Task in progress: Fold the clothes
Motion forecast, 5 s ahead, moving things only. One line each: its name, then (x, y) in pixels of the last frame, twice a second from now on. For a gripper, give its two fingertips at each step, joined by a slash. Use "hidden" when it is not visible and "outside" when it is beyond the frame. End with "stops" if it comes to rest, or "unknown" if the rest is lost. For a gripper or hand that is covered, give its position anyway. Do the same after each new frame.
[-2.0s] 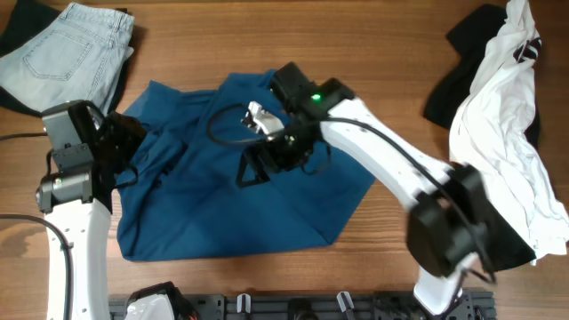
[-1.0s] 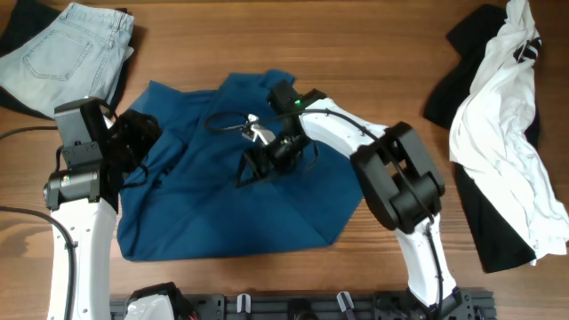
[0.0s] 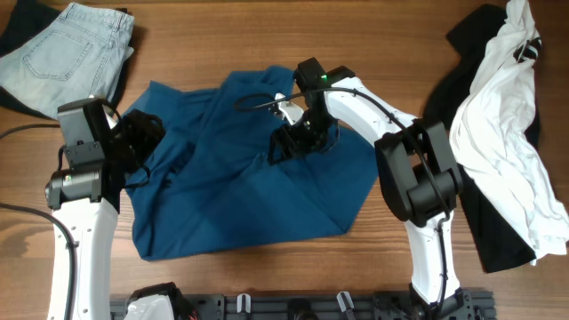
blue shirt: (242, 169) (246, 164) (251, 157) (251, 157) (251, 157) (251, 157) (250, 157) (247, 151) (244, 141) stops
robot's right gripper: (272, 163)/(293, 156) (276, 160)/(300, 149) (280, 154)/(304, 135) (257, 165)/(285, 138) (255, 168)/(283, 146) (252, 170)/(278, 150) (263, 164)/(263, 164) (273, 160)/(274, 160) (298, 128)/(298, 128) (302, 129)/(307, 127) (285, 135)/(316, 119)

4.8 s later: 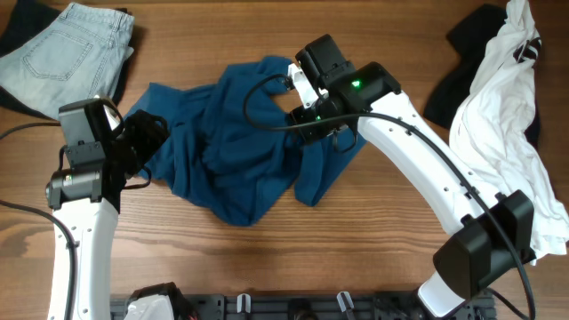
robot's right gripper: (291, 134)/(317, 121) (280, 140)/(305, 128) (287, 141)/(300, 135) (296, 135)/(301, 133) (303, 119)/(319, 110) (292, 127)/(310, 117) (293, 128)/(294, 128) (294, 128)/(295, 128) (312, 110)/(312, 110) (314, 118)/(339, 106) (278, 131)/(313, 115)

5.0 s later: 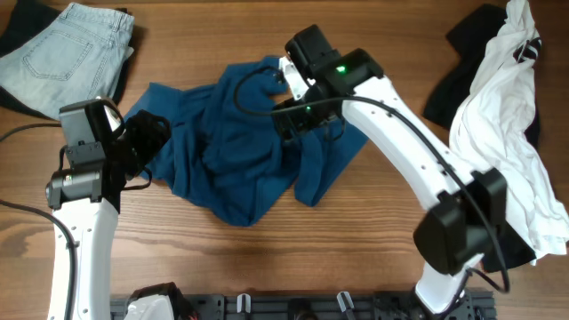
blue shirt: (244, 140) (244, 140) (244, 140) (252, 135) (269, 134) (269, 134) (269, 134) (269, 134) (271, 136) (277, 130) (270, 130)
robot's left gripper: (147, 144)/(166, 123) (147, 145)/(166, 123) (147, 144)/(166, 123) (147, 144)/(166, 123) (151, 147)/(172, 126) (206, 167)/(234, 151) (220, 170)/(246, 155) (230, 152)/(230, 152) (229, 148)/(229, 148) (231, 107)/(231, 107) (217, 111)/(217, 111)
robot's right gripper: (278, 131)/(313, 115) (289, 128)/(290, 128) (292, 124)/(292, 123) (313, 105)/(313, 104) (332, 105)/(332, 105) (331, 104)/(332, 104) (331, 106)/(331, 105) (331, 106)/(331, 106) (306, 116)/(352, 92) (305, 115)/(351, 91) (304, 111)/(351, 90)

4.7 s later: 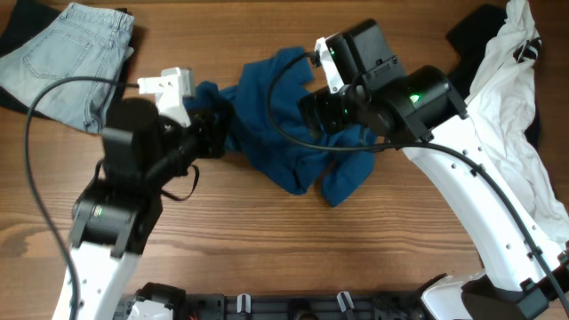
blue shirt: (280, 126) (264, 132) (248, 139) (220, 144) (173, 149) (205, 152) (212, 153) stops
robot's left gripper: (229, 107)/(229, 107) (197, 112)/(197, 112) (164, 98)/(164, 98) (118, 83)/(118, 83) (61, 76)/(62, 76) (127, 54)/(127, 54) (114, 47)/(115, 47) (120, 46)/(120, 46) stops
robot's right gripper: (304, 112)/(351, 90) (302, 108)/(349, 87) (303, 93)/(352, 75) (309, 93)/(360, 78) (320, 87)/(373, 76) (283, 144)/(319, 134) (291, 190)/(327, 181) (278, 251)/(309, 236) (258, 270)/(283, 257) (264, 257)/(289, 242) (272, 230)/(301, 216)

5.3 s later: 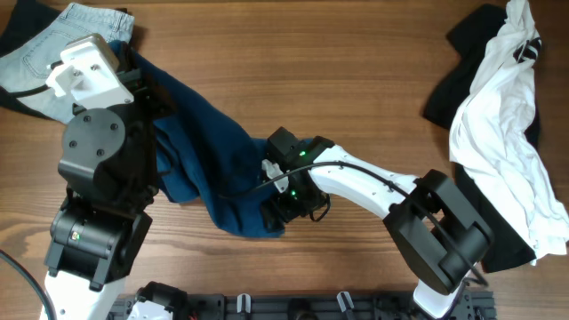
blue shirt: (212, 153) (212, 153) (212, 153) (212, 153) (212, 153) (212, 153) (214, 154) (216, 154) (220, 152) (227, 147) (229, 146)
robot's left gripper: (121, 48)/(121, 48) (121, 48)/(121, 48) (121, 48)/(121, 48) (121, 48)/(121, 48) (122, 48)/(123, 48) (123, 48)/(123, 48) (126, 52)/(126, 52) (127, 54)/(127, 54) (128, 54)/(128, 54) (136, 50)/(136, 50) (139, 49)/(139, 49)
robot's right gripper: (268, 231)/(297, 214) (260, 239)/(287, 219) (256, 248)/(269, 235) (262, 241)/(263, 241) (277, 204)/(277, 204) (265, 197)/(295, 179) (250, 228)/(272, 215) (274, 202)/(294, 206) (283, 195)/(313, 196) (302, 185)/(332, 180) (302, 188)/(329, 179)

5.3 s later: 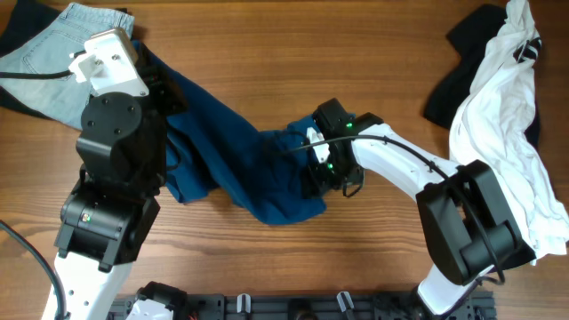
blue shirt: (229, 146) (230, 146) (231, 146) (232, 146) (232, 146) (232, 146) (232, 146) (232, 143) (235, 135) (236, 126) (230, 121)
robot's left gripper: (139, 49)/(139, 49) (143, 48)/(143, 48) (145, 48)/(145, 48) (146, 46)/(147, 46) (147, 46)/(147, 46) (147, 46)/(147, 46) (148, 48)/(148, 48) (150, 53)/(150, 53) (152, 58)/(152, 58) (155, 53)/(155, 53) (150, 39)/(151, 39)
robot's right gripper: (305, 196)/(333, 187) (315, 208)/(347, 194) (298, 212)/(333, 194) (296, 215)/(329, 198) (294, 221)/(318, 206) (300, 216)/(300, 215) (296, 211)/(296, 210) (296, 197)/(296, 197) (312, 160)/(312, 160) (351, 91)/(351, 91) (377, 45)/(378, 45)

